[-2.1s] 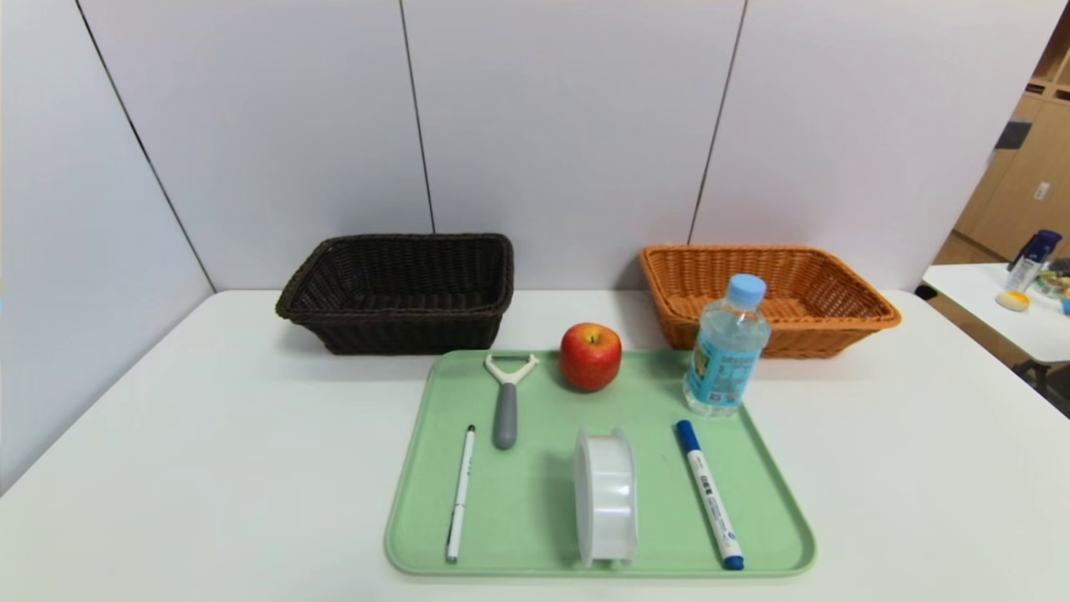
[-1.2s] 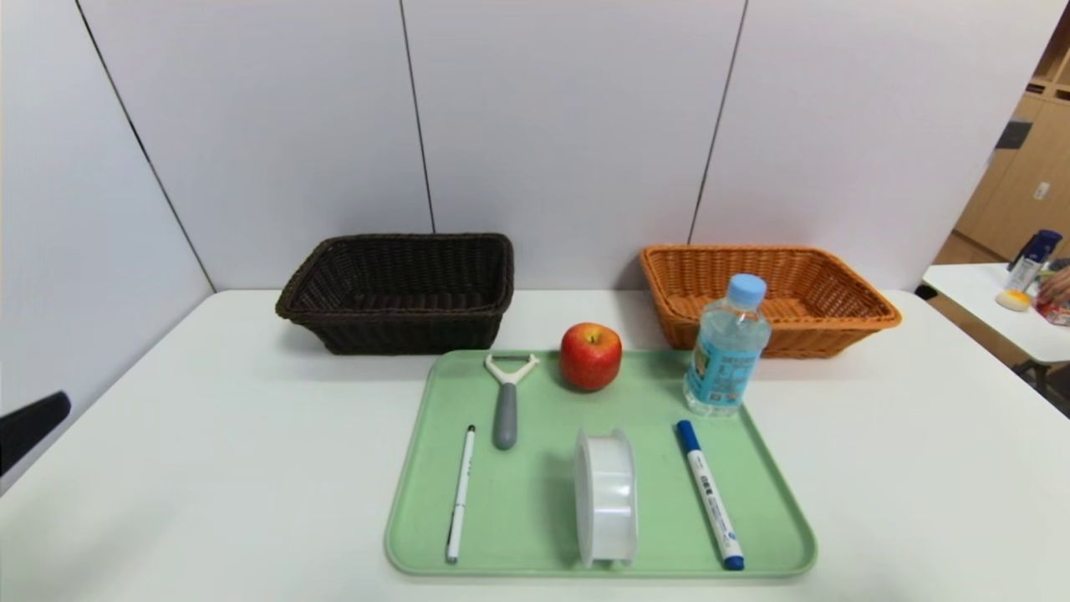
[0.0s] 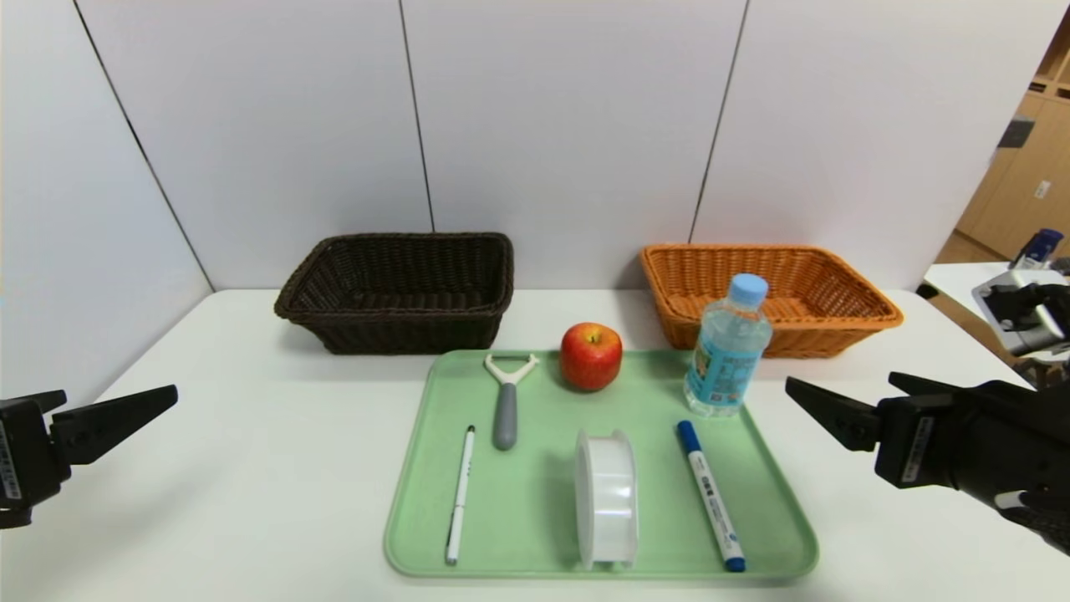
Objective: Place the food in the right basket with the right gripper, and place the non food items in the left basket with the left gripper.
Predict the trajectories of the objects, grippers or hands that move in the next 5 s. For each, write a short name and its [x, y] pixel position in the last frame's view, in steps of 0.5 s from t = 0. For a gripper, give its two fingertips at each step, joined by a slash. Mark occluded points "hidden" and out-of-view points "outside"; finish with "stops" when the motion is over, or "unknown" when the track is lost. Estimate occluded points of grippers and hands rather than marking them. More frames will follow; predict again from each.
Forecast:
water bottle with blue cap: [727, 346] [727, 346] [727, 346] [727, 346] [727, 346] [727, 346] [727, 346] [729, 345] [731, 347] [745, 340] [795, 271]
left gripper: [176, 393]/[65, 396] [179, 395]/[69, 397] [177, 398]/[66, 399] [174, 400]/[62, 401] [179, 405]/[68, 406] [183, 406]/[74, 408] [187, 407]/[78, 409] [190, 409]/[82, 411] stops
right gripper: [786, 383]/[889, 376] [734, 393]/[831, 390] [707, 390]/[800, 387] [687, 379]/[777, 375] [676, 365]/[764, 363] [675, 352]/[761, 351] [674, 343]/[759, 343] [679, 342]/[755, 342] [690, 345]/[754, 345] [699, 339]/[767, 340] [737, 271]/[813, 278]

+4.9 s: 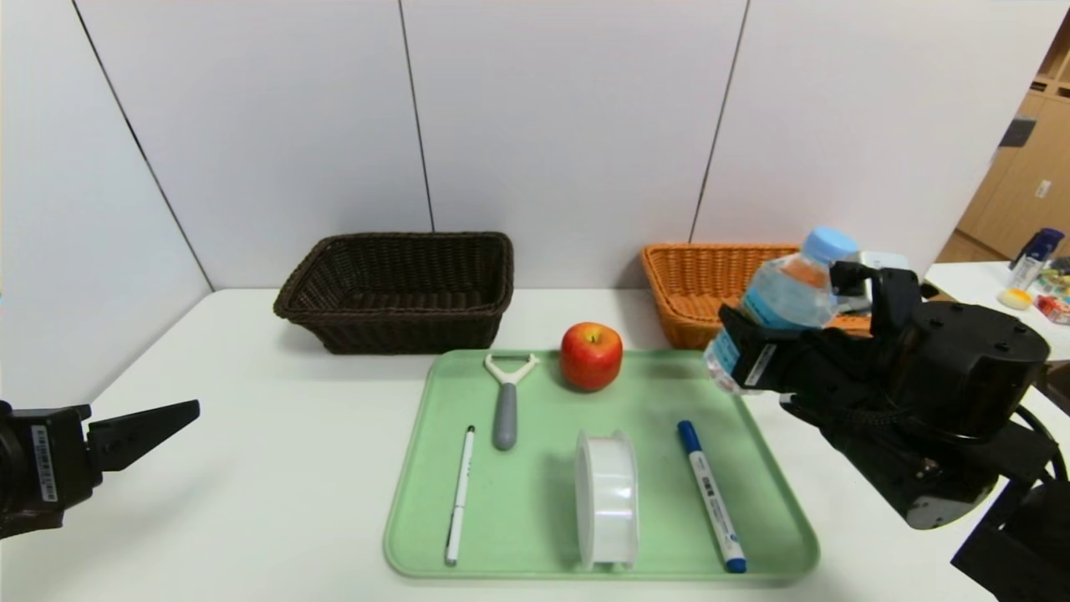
water bottle with blue cap: [776, 313] [847, 157] [833, 154] [790, 210] [764, 241] [753, 261] stops
left gripper: [199, 406]/[90, 410] [196, 406]/[88, 410] [189, 409]/[81, 412] [186, 411]/[77, 414] [187, 415]/[79, 418] [190, 421]/[82, 423] [189, 421]/[80, 425] [187, 421]/[78, 425] [186, 421]/[77, 425] [183, 432]/[72, 435] [181, 440]/[69, 443]
right gripper: [721, 311]/[796, 316] [781, 162]/[859, 173] [778, 162]/[843, 171] [750, 216]/[803, 220] [731, 244]/[777, 247] [724, 248]/[781, 254] [722, 236]/[792, 244] [765, 140]/[848, 157] [695, 134]/[782, 161] [622, 227]/[710, 251] [566, 307]/[653, 326]

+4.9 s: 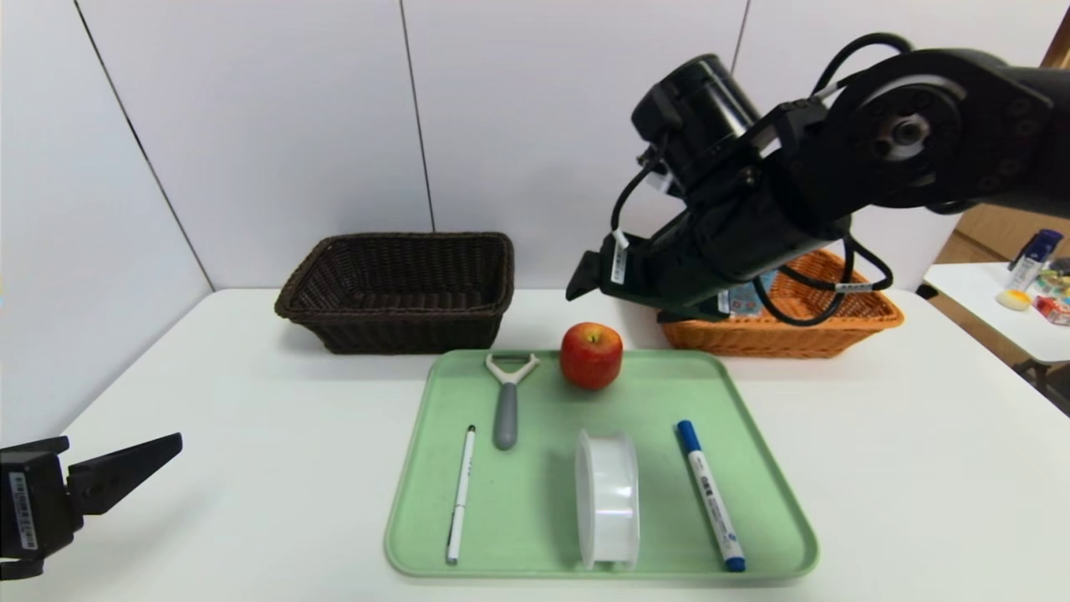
red apple: [590, 356] [590, 356] [590, 356] [590, 356] [590, 356] [590, 356] [590, 356] [609, 296] [771, 189] [959, 106] [919, 204]
left gripper: [181, 440]/[69, 443] [182, 440]/[70, 442] [184, 441]/[74, 443] [185, 440]/[75, 442] [191, 440]/[80, 441] [196, 440]/[87, 441] [200, 440]/[91, 441] [202, 440]/[93, 441] [205, 435]/[98, 436] stops
right gripper: [568, 296]/[657, 318] [559, 335]/[643, 346] [548, 341]/[632, 350] [540, 341]/[626, 348] [538, 344]/[625, 350] [544, 347]/[625, 352] [555, 348]/[622, 353] [570, 287]/[642, 294] [720, 171]/[808, 199] [903, 78]/[1000, 122] [873, 183]/[950, 221]

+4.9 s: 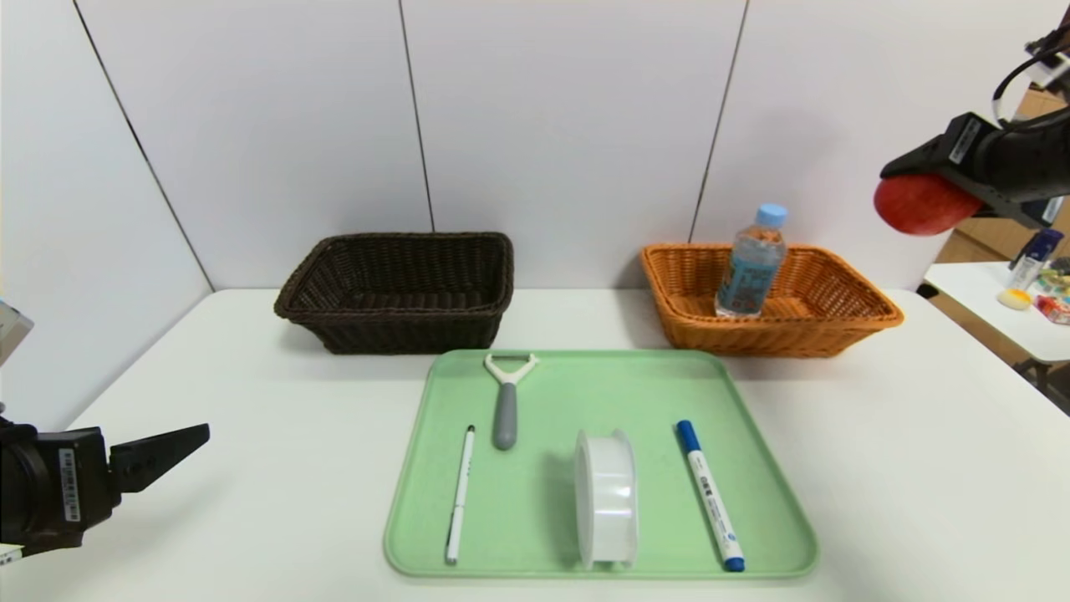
red apple: [928, 196] [859, 262] [840, 277] [826, 288] [811, 299] stops
left gripper: [209, 431]/[102, 433] [207, 431]/[100, 435] [205, 420]/[98, 424] [203, 408]/[95, 412] [201, 396]/[92, 400] [268, 298]/[151, 299] [456, 285]/[338, 285] [622, 362]/[494, 357] [679, 421]/[535, 415] [691, 454]/[543, 445] [697, 478]/[547, 472]
right gripper: [881, 174]/[960, 212] [820, 243]/[884, 274] [811, 241]/[875, 272] [805, 233]/[869, 267] [799, 226]/[864, 261] [877, 192]/[966, 221] [912, 235]/[1016, 253] [912, 317]/[1021, 324] [909, 396]/[1017, 391] [908, 424]/[1016, 414] [908, 438]/[1015, 426]

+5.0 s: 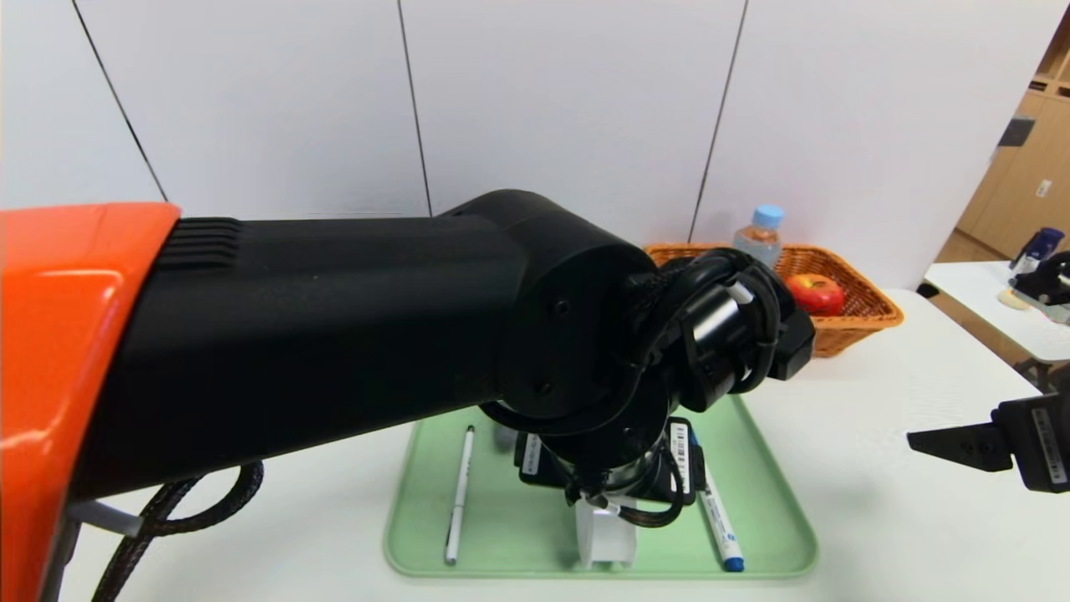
white plastic tape spool: [607, 497] [607, 497] [607, 497] [607, 497] [607, 492] [523, 382] [426, 256] [344, 178] [343, 214] [342, 251] [342, 274]
left gripper: [697, 478]/[547, 472] [699, 490]/[551, 480] [694, 490]/[558, 480] [646, 490]/[579, 485] [641, 484]/[582, 479] [550, 369]/[495, 374] [446, 237]/[395, 253] [361, 156]/[314, 179] [360, 195]/[318, 214] [358, 233]/[322, 248] [371, 242]/[321, 257]
right gripper: [908, 438]/[1015, 426] [906, 446]/[1013, 433] [900, 445]/[1007, 432] [898, 448]/[1005, 435] [899, 448]/[1005, 435] [897, 445]/[1002, 432] stops

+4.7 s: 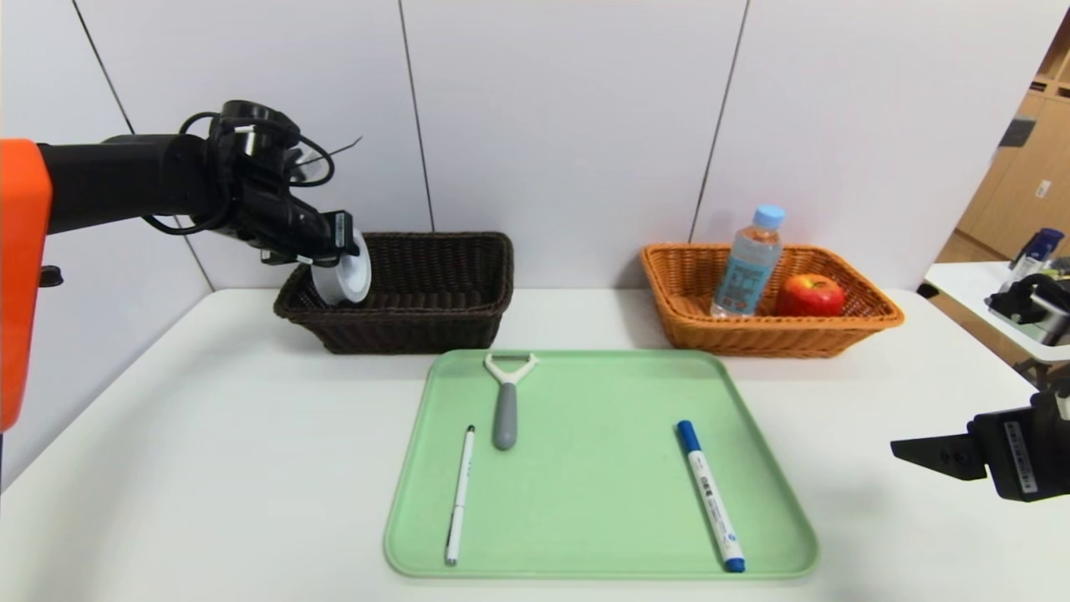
white plastic tape spool: [341, 268] [343, 279] [346, 291] hidden hidden hidden hidden hidden hidden hidden hidden
left gripper: [358, 251]/[324, 264] [383, 235]/[318, 251] [408, 219]/[312, 238] [462, 358]/[327, 360] [495, 435]/[372, 427] [513, 467]/[397, 460] [526, 491]/[416, 485] [524, 500]/[416, 496] [528, 501]/[422, 498] [527, 498]/[426, 497] [499, 498]/[446, 498]
right gripper: [891, 447]/[995, 433] [890, 450]/[993, 436] [890, 454]/[992, 439] [885, 458]/[987, 442] [882, 464]/[982, 447] [876, 461]/[976, 445] [871, 457]/[969, 442] [869, 459]/[968, 444] [870, 463]/[968, 448] [871, 470]/[968, 455] [872, 472]/[969, 457]

